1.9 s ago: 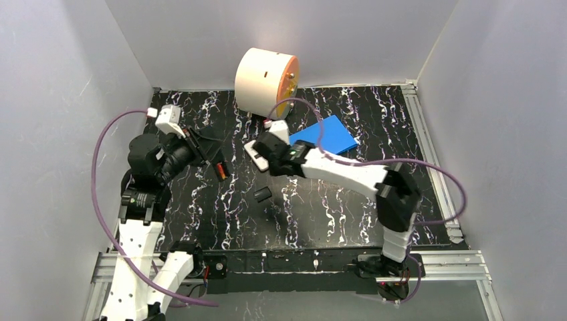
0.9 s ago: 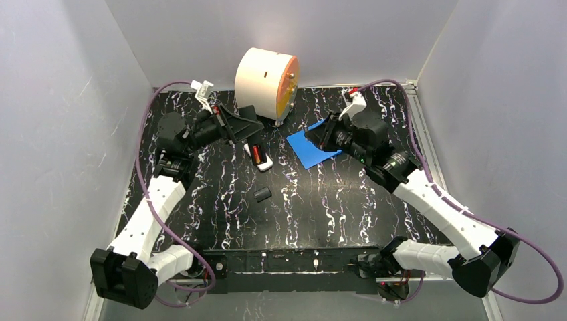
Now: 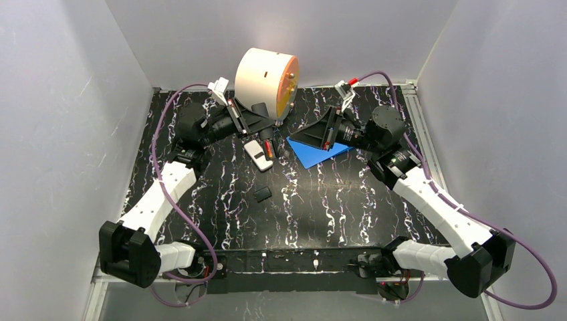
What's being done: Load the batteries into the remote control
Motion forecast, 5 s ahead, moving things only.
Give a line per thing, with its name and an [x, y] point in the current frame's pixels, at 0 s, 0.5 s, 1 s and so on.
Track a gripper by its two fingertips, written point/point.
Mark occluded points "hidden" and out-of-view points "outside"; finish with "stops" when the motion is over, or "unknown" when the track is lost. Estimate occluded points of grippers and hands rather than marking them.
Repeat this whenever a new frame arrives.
black remote control: [265, 131] [263, 132] [255, 147] [255, 150] [255, 151] [255, 151] [262, 153] [278, 148] stops
small battery: [290, 138] [311, 223] [333, 219] [336, 219] [336, 219] [336, 218] [323, 191] [298, 163] [291, 156] [293, 160] [289, 160]
robot's left gripper: [274, 122]/[274, 121] [269, 122]/[270, 122] [261, 137]/[262, 137] [261, 141]/[262, 140] [261, 142]/[262, 141] [261, 142]/[262, 141] [268, 144]/[269, 144] [287, 140]/[288, 139] [289, 137]/[290, 137] stops
robot's right gripper: [290, 135]/[291, 134] [298, 138]/[304, 139] [321, 193]/[339, 192] [332, 217]/[348, 216] [336, 215]/[345, 214] [343, 215]/[344, 215] [324, 192]/[324, 191] [296, 160]/[297, 160] [289, 154]/[290, 154] [292, 161]/[293, 161] [291, 165]/[293, 165]

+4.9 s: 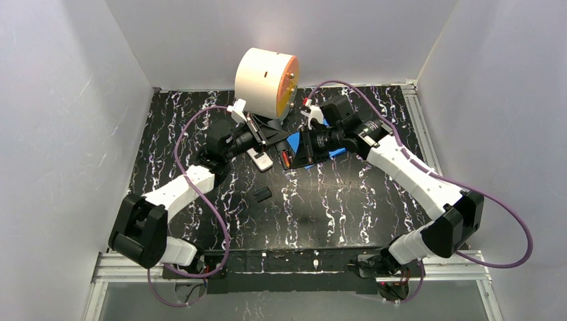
black remote control: [280, 145] [280, 145] [282, 143] [280, 126] [278, 115] [277, 113] [276, 111] [277, 110] [278, 108] [259, 117] [233, 145]
small battery: [290, 160] [288, 160] [291, 157] [290, 135] [289, 121] [288, 119] [287, 117] [287, 118] [288, 120] [270, 131] [244, 157]
robot's left gripper: [288, 135]/[288, 134] [288, 136]/[289, 135] [288, 133]/[289, 132] [286, 115]/[286, 113] [284, 102]/[283, 101] [283, 101]/[283, 99] [283, 100]/[283, 98] [283, 101]/[282, 99] [284, 95]/[284, 93] [263, 97]/[263, 96] [234, 137]/[235, 136]
robot's right gripper: [291, 166]/[293, 165] [289, 163]/[294, 162] [285, 148]/[299, 148] [293, 129]/[305, 137] [292, 109]/[297, 119] [293, 111]/[296, 119] [293, 113]/[295, 118] [294, 118]/[295, 122] [292, 118]/[295, 125] [295, 111]/[302, 121] [279, 158]/[295, 153]

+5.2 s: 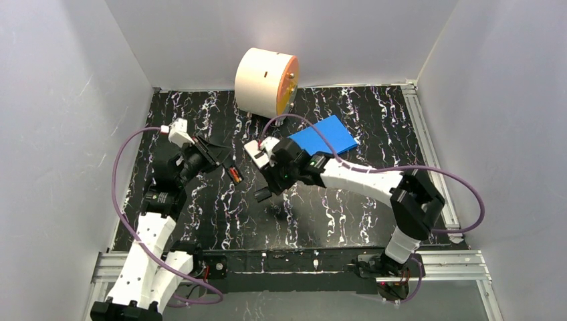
black remote control: [227, 164] [203, 176] [201, 180] [204, 176] [214, 174] [216, 179] [221, 180] [227, 177] [249, 179] [258, 186] [257, 190]
small battery: [237, 174] [214, 185] [212, 189] [214, 185] [223, 183] [225, 187] [229, 189] [236, 186] [256, 189] [266, 196] [264, 199]
black battery cover: [262, 194] [262, 194] [262, 194] [263, 193] [263, 193] [263, 193] hidden hidden [280, 174] [280, 167] [280, 165]
robot's left gripper: [229, 149]/[230, 148] [201, 164]/[203, 162] [197, 167]/[198, 166] [202, 163]/[203, 162] [213, 159]/[214, 158] [212, 164]/[214, 163] [220, 166]/[221, 165] [228, 162]/[229, 161] [256, 164]/[257, 164] [259, 175]/[260, 174] [251, 183]/[258, 177]
robot's right gripper: [270, 188]/[281, 179] [263, 203]/[265, 192] [262, 194]/[262, 193] [262, 191]/[262, 191] [261, 188]/[272, 179] [263, 197]/[270, 179] [262, 200]/[265, 187] [271, 194]/[276, 186] [278, 173]/[285, 171] [279, 169]/[286, 168] [279, 167]/[285, 166]

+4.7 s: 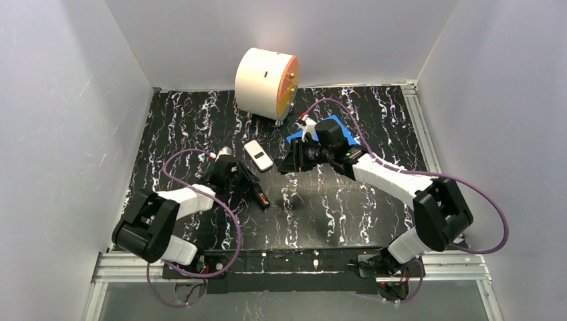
black battery cover: [280, 165] [280, 165] [278, 166] [271, 172] [270, 171] [274, 169] [274, 167] [272, 168] hidden [270, 197] [263, 207]
robot's left gripper: [255, 181]/[259, 179] [242, 190]/[252, 180] [247, 170]/[263, 155] [265, 169]/[271, 161] [269, 169]/[269, 169] [264, 161]/[264, 161] [265, 163]/[265, 163] [266, 168]/[266, 168] [260, 180]/[268, 154] [233, 167]/[252, 154] [228, 164]/[249, 155]
robot's right gripper: [279, 168]/[285, 166] [277, 166]/[284, 165] [276, 170]/[282, 168] [270, 176]/[276, 173] [269, 176]/[275, 173] [277, 166]/[289, 151] [273, 183]/[277, 163] [274, 177]/[275, 166] [271, 171]/[271, 170] [271, 183]/[272, 183] [257, 214]/[258, 214]

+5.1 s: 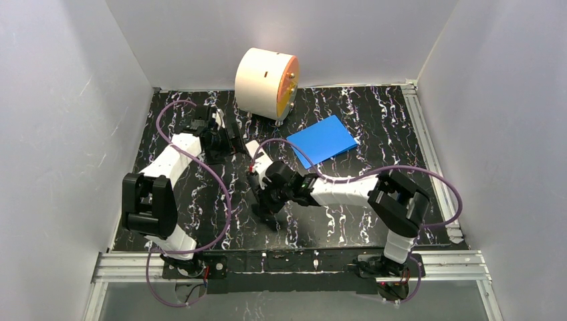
small battery: hidden [259, 180] [253, 182] [260, 181] [265, 184] [268, 186] [269, 186] [268, 186] hidden hidden hidden
black battery cover: [260, 211] [278, 193] [279, 188] [273, 200] [266, 203] [268, 185] [270, 180] [273, 185] stops
robot's left gripper: [228, 162]/[248, 152] [228, 163]/[247, 153] [224, 182]/[243, 170] [224, 192]/[242, 179] [229, 203]/[244, 189] [231, 204]/[246, 192] [234, 196]/[247, 186] stops
robot's right gripper: [260, 211]/[261, 210] [279, 194]/[280, 194] [279, 186]/[280, 186] [275, 202]/[275, 202] [266, 204]/[266, 204] [270, 187]/[271, 187] stops

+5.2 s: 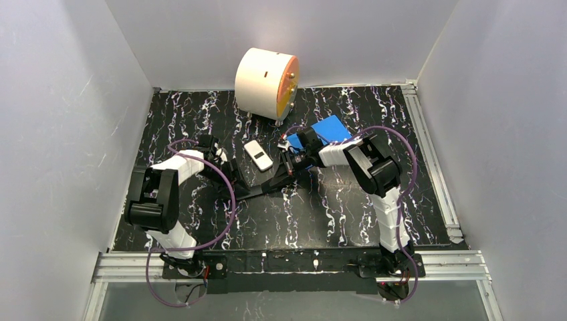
robot's right gripper: [271, 185]/[271, 186] [271, 186]/[273, 188] [274, 179]/[279, 183] [278, 176]/[286, 177] [271, 177]/[281, 176] [272, 182]/[277, 182] [274, 188]/[277, 188] [271, 176]/[280, 173] [264, 178]/[268, 177] [260, 181]/[263, 181] [259, 177]/[271, 175]

